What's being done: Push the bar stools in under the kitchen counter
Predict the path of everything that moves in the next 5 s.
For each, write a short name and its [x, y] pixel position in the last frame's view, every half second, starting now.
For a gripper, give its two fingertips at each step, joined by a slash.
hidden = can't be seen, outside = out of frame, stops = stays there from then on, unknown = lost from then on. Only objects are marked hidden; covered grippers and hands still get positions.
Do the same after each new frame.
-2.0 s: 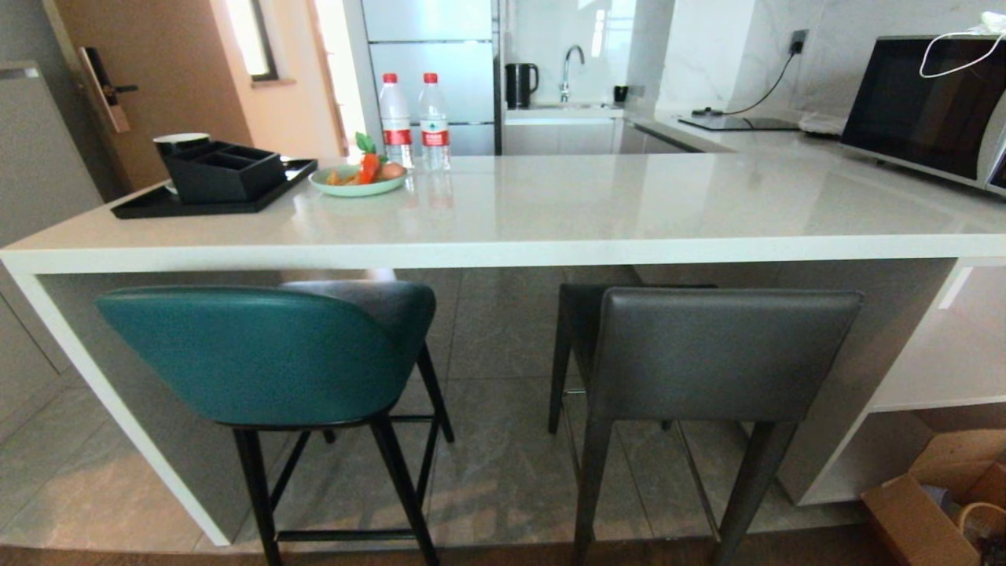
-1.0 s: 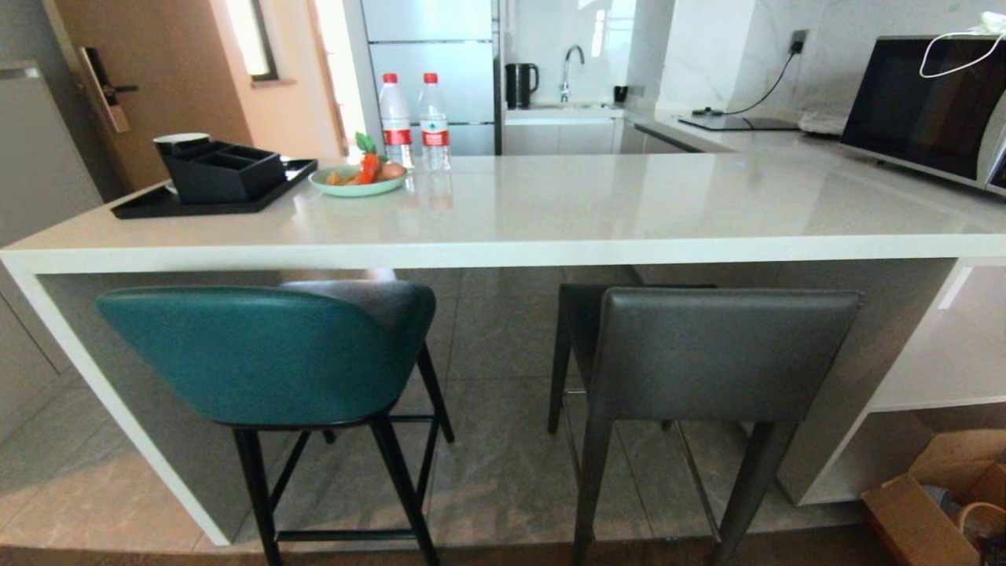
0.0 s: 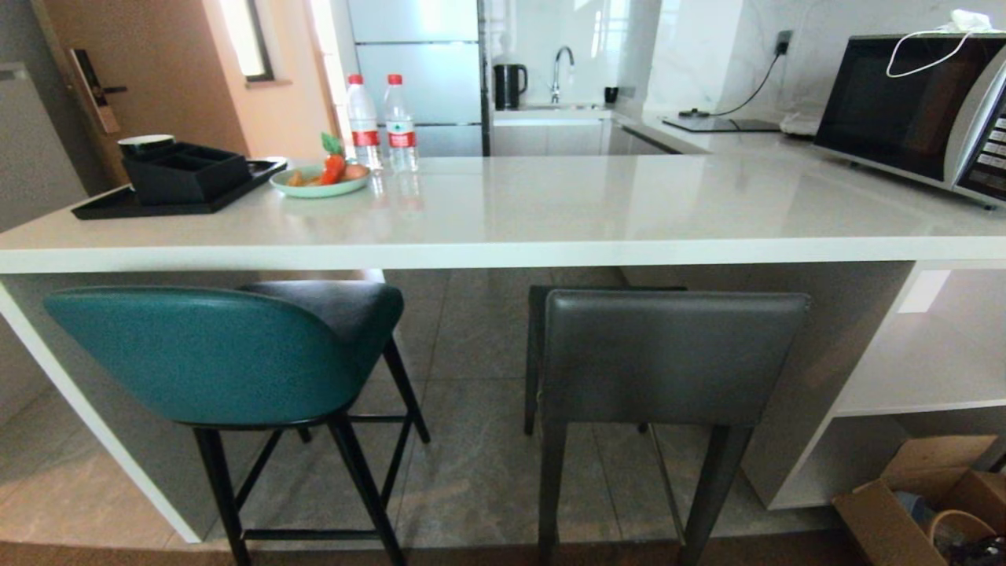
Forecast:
dark grey leather bar stool: [654, 390] [599, 392] [547, 393] [525, 393] [525, 393] [525, 395] [527, 403] [528, 410] [529, 418] stops
robot's left gripper: outside outside outside outside outside outside outside outside outside outside [126, 462]/[128, 462]
robot's right gripper: outside outside outside outside outside outside outside outside outside outside [991, 501]/[994, 501]

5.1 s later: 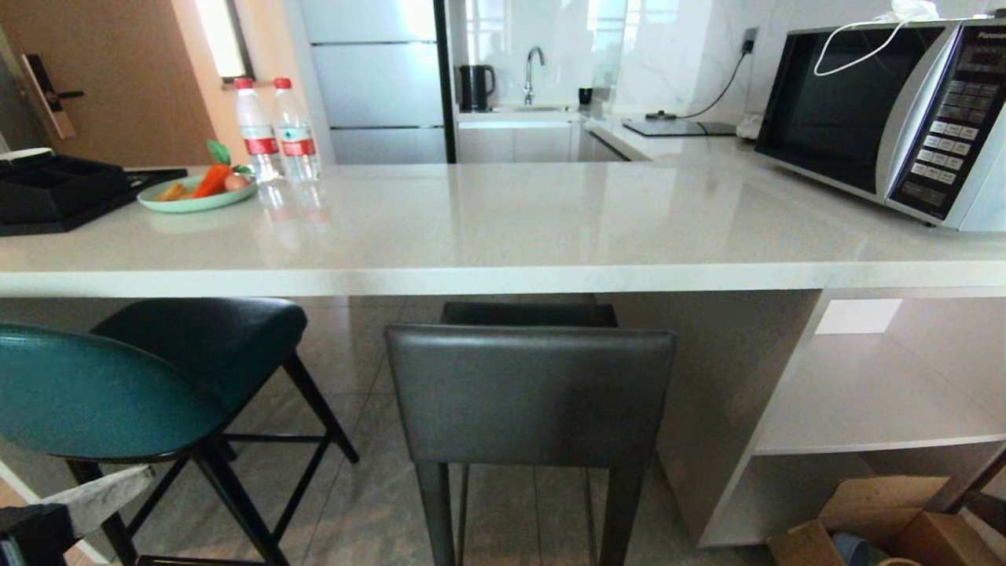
robot's left gripper: [155, 457]/[157, 457] [262, 408]/[265, 408] [332, 389]/[335, 389] [356, 380]/[358, 381] [367, 361]/[369, 361] [382, 344]/[384, 344] [409, 352]/[411, 352] [417, 355]/[419, 356] [426, 363]/[428, 363] [430, 368]/[432, 369] [427, 391]/[429, 392]
robot's right gripper: [964, 485]/[967, 485] [865, 448]/[867, 448] [774, 436]/[776, 436] [718, 398]/[720, 397] [675, 374]/[677, 373] [662, 364]/[664, 364] [648, 365]/[650, 365] [632, 370]/[634, 370] [630, 372]/[632, 372] [633, 374]/[634, 374] [632, 380]/[634, 380]

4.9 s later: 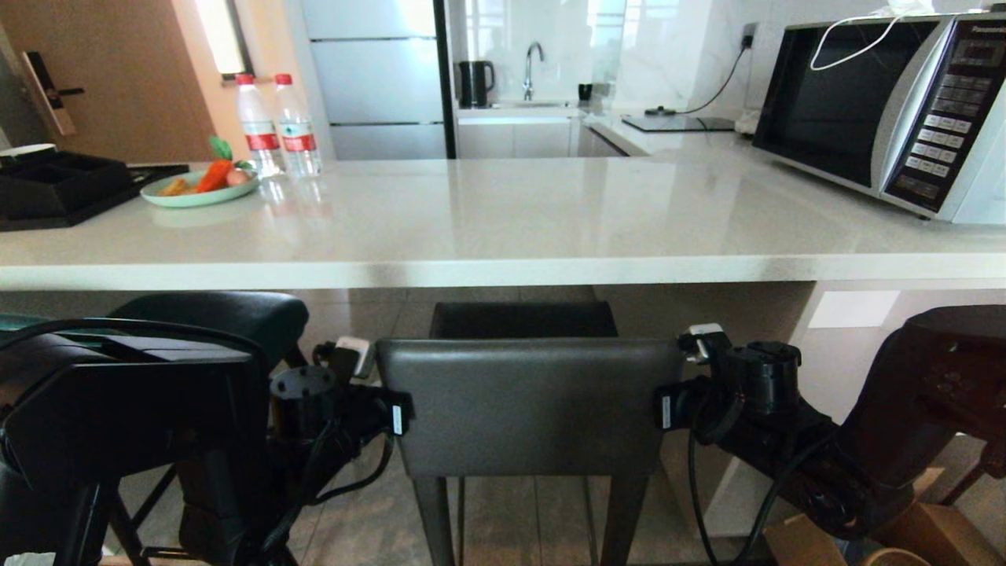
dark grey leather bar stool: [528, 429] [528, 432] [528, 432] [530, 434] [537, 446] [544, 459] [551, 471] [555, 474] [560, 477] [561, 480] [550, 479]
robot's left gripper: [426, 388]/[428, 388] [427, 392]/[429, 393] [428, 390]/[430, 391] [430, 391]/[432, 392] [431, 387]/[433, 388] [433, 410]/[435, 411] [430, 429]/[432, 429] [432, 431]/[434, 431] [434, 433]/[436, 434] [433, 444]/[435, 444] [428, 441]/[430, 441]
robot's right gripper: [632, 379]/[634, 378] [632, 379]/[634, 378] [632, 377]/[634, 376] [634, 377]/[636, 377] [648, 381]/[650, 380] [666, 399]/[668, 398] [672, 414]/[674, 413] [676, 417]/[678, 416] [683, 426]/[686, 425] stops

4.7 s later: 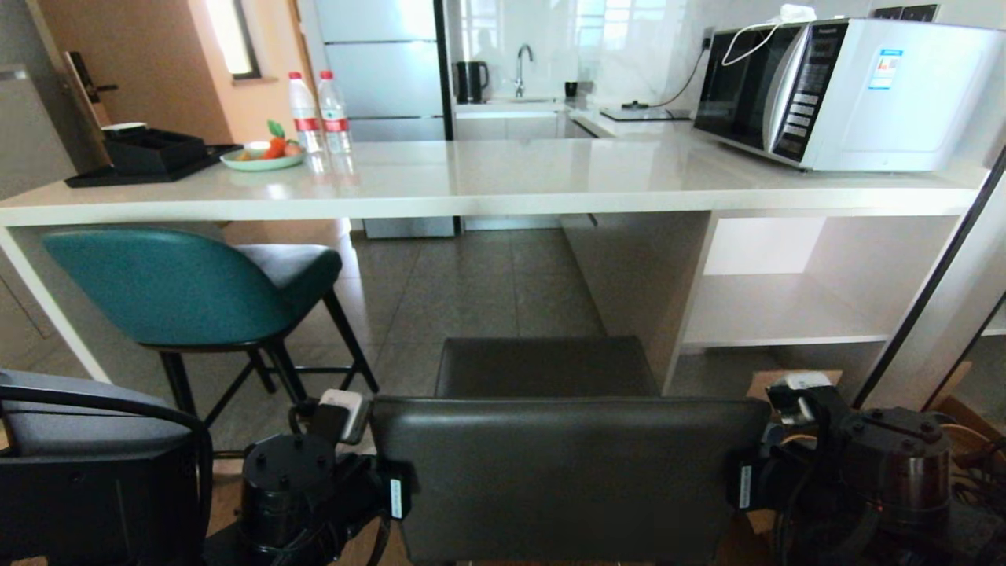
dark grey leather bar stool: [561, 481] [541, 477] [520, 473] [506, 470] [506, 470] [507, 468] [512, 460] [523, 453] [517, 467] [514, 473] [514, 475]
robot's left gripper: [431, 443]/[433, 444] [413, 433]/[415, 434] [289, 379]/[291, 378] [275, 378]/[277, 377] [308, 381]/[310, 381] [335, 375]/[337, 375] [373, 375]/[375, 376] [410, 382]/[411, 383] [387, 416]/[389, 416] [351, 420]/[353, 420] [323, 414]/[325, 414]
robot's right gripper: [689, 426]/[692, 426] [692, 422]/[695, 421] [704, 420]/[706, 420] [734, 415]/[736, 415] [715, 460]/[717, 459] [646, 429]/[649, 428] [634, 409]/[637, 409] [645, 383]/[647, 383] [656, 384]/[658, 384] [672, 385]/[674, 385] [721, 386]/[723, 386]

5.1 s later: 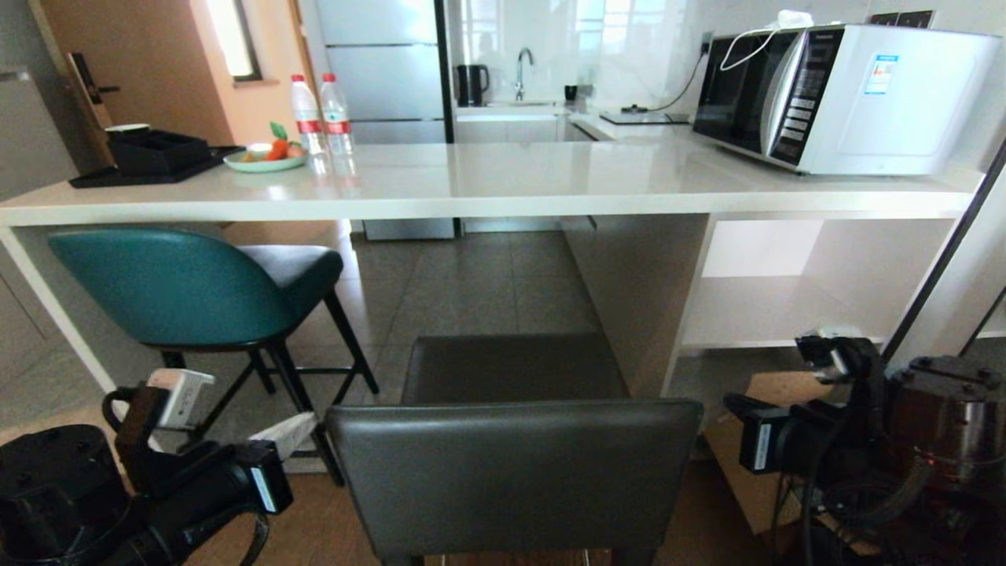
robot's left gripper: [313, 411]/[315, 411] [252, 404]/[254, 404] [168, 428]/[171, 428] [59, 406]/[61, 406] outside outside outside outside outside outside outside
robot's right gripper: [728, 385]/[730, 385] [838, 411]/[841, 411] [959, 452]/[962, 452] outside outside outside outside outside outside outside outside

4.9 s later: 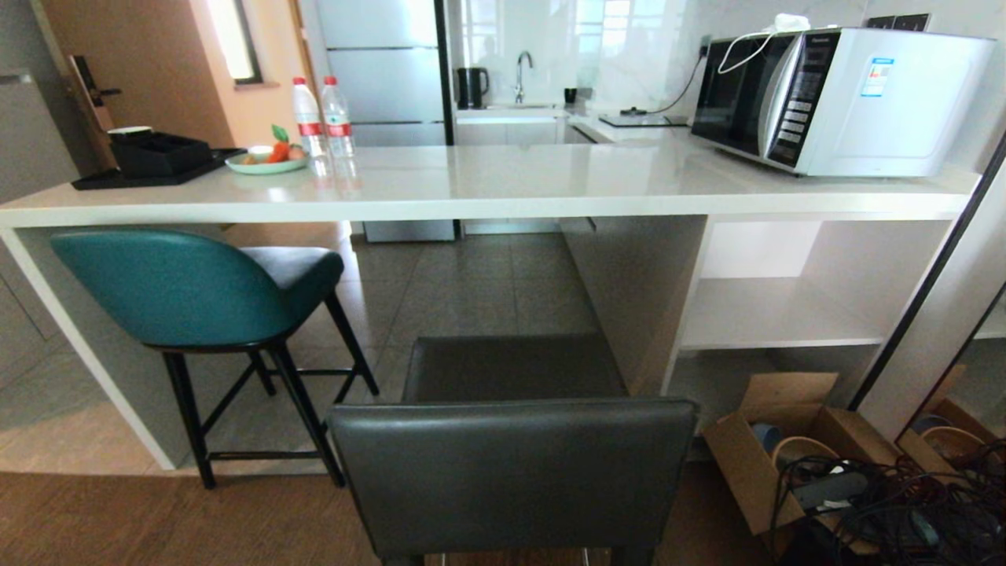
dark grey leather bar stool: [514, 475] [514, 475] [514, 475] [514, 475] [514, 475] [514, 475] [514, 475] [514, 475] [514, 471] [514, 464] [512, 451]

